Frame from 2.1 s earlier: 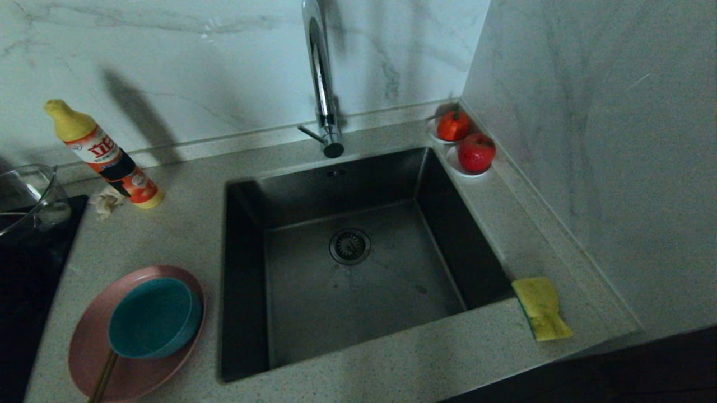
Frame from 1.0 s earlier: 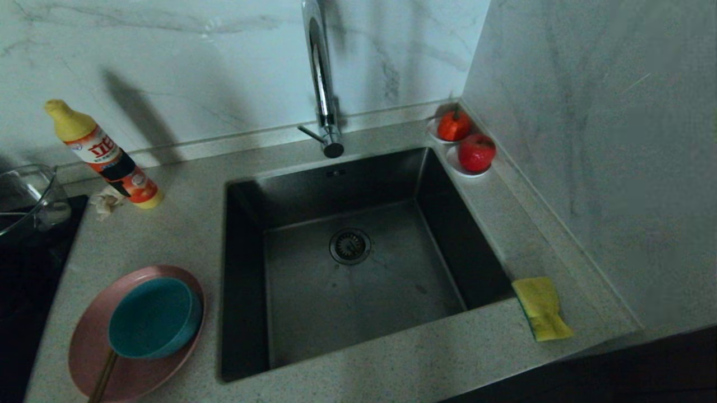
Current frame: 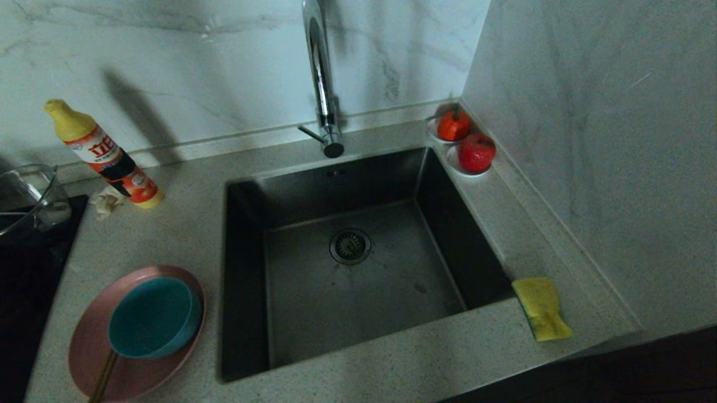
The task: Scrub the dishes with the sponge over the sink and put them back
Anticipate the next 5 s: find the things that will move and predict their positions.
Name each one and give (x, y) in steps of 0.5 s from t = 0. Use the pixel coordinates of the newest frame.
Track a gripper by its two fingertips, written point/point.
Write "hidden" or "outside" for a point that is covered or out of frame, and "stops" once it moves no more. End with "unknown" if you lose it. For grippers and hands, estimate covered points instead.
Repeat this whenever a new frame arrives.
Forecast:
yellow and orange dish soap bottle: (108, 157) (108, 157) (108, 157) (108, 157) (108, 157) (108, 157) (106, 156) (105, 152) (106, 145) (96, 130) (86, 115)
robot's left gripper: outside (55, 159)/(56, 159) (114, 197)/(115, 197) (111, 217)/(149, 209) (94, 204)/(146, 187) (99, 197)/(153, 178) (110, 190)/(161, 171) (116, 177)/(165, 158) (114, 173)/(163, 154) (126, 169)/(150, 159) (114, 157)/(139, 147)

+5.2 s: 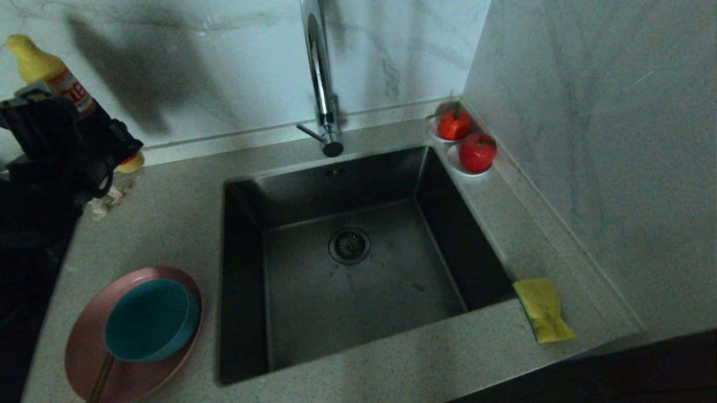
yellow and orange dish soap bottle: (82, 109) (28, 62) (1, 24) (9, 5) (87, 0) (233, 2) (373, 34) (446, 105) (502, 185) (509, 250) (506, 299)
robot's left gripper: (94, 137)/(121, 126) (27, 89)/(62, 75) outside/(35, 22) (10, 21)/(44, 20) (123, 8)/(150, 5) outside (379, 47)/(428, 52) (429, 161)/(470, 184) (456, 233)/(488, 269) (449, 269)/(473, 307) (445, 297)/(464, 335)

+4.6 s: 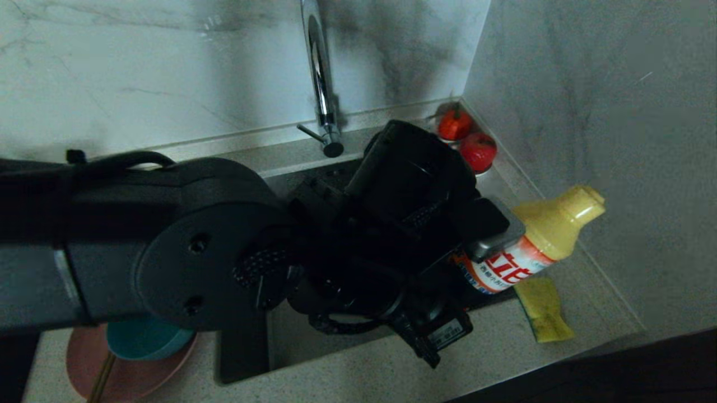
yellow and orange dish soap bottle: (506, 262) (506, 308) (508, 319) (509, 328) (508, 335) (493, 332) (478, 328) (466, 322) (462, 312) (464, 298) (470, 283)
robot's left gripper: (446, 277)/(468, 316) (449, 299)/(467, 338) (455, 300)/(468, 337) (461, 301)/(471, 337) (465, 304)/(472, 339) (461, 301)/(465, 335) (441, 289)/(443, 322) (435, 289)/(436, 319) (428, 284)/(429, 313) (427, 274)/(429, 300) (439, 258)/(441, 284)

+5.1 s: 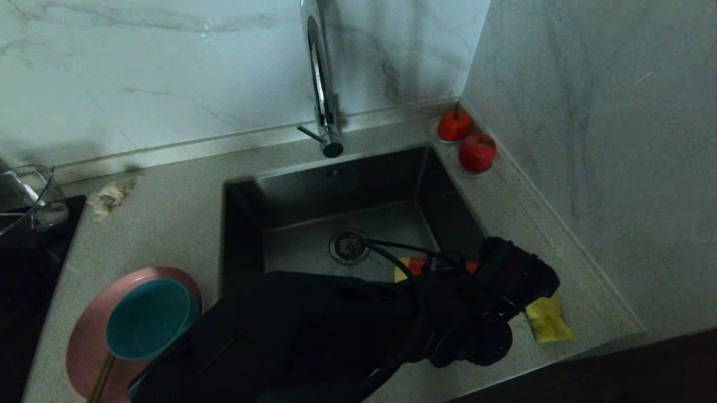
yellow and orange dish soap bottle: (470, 281) (468, 267) (466, 253) (468, 247) (465, 246) (463, 239) (462, 239) (462, 238) (460, 235) stops
robot's left gripper: (437, 256)/(439, 282) (430, 242)/(433, 266) (433, 234)/(436, 257) (439, 225)/(440, 248) (437, 224)/(436, 246) (437, 216)/(435, 238) (439, 215)/(435, 237) (439, 212)/(435, 233) (438, 205)/(432, 226) stops

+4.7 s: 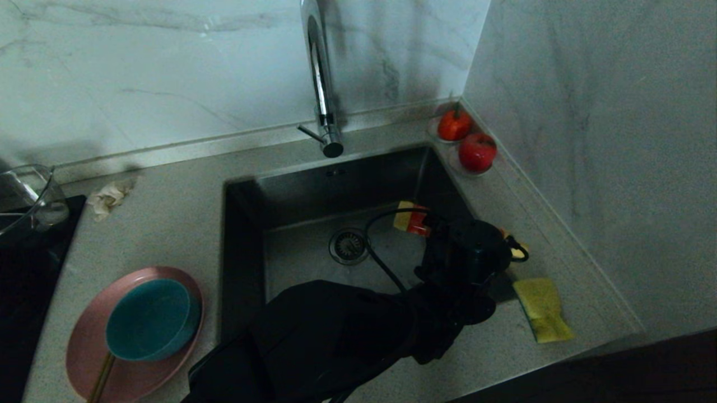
yellow and orange dish soap bottle: (459, 234) (460, 229) (462, 225) (475, 227) (480, 240) (475, 255) (477, 266) (477, 270) (477, 259) (477, 236) (477, 213)
robot's left gripper: (438, 207)/(432, 227) (438, 207)/(431, 228) (437, 197)/(433, 218) (453, 201)/(447, 222) (456, 214)/(449, 235) (447, 224)/(441, 244) (454, 239)/(445, 259) (454, 241)/(445, 261) (456, 233)/(448, 254) (457, 218)/(450, 239) (444, 183)/(440, 208)

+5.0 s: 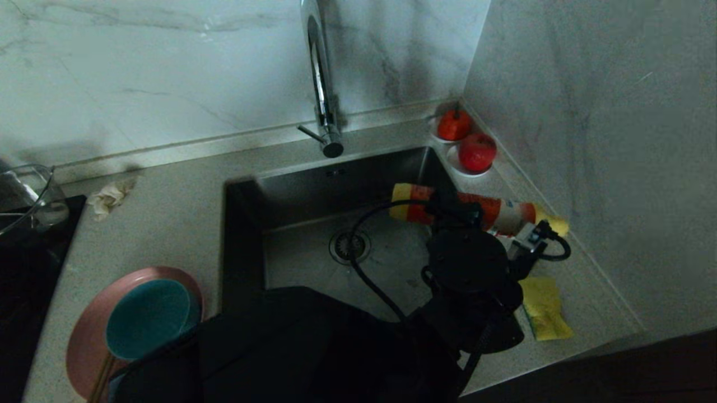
yellow and orange dish soap bottle: (477, 213) (466, 142) (426, 18) (342, 0) hidden hidden hidden hidden hidden hidden hidden
robot's left gripper: (444, 183)/(440, 208) (414, 118)/(418, 151) (363, 16)/(387, 64) outside outside outside outside outside outside outside outside

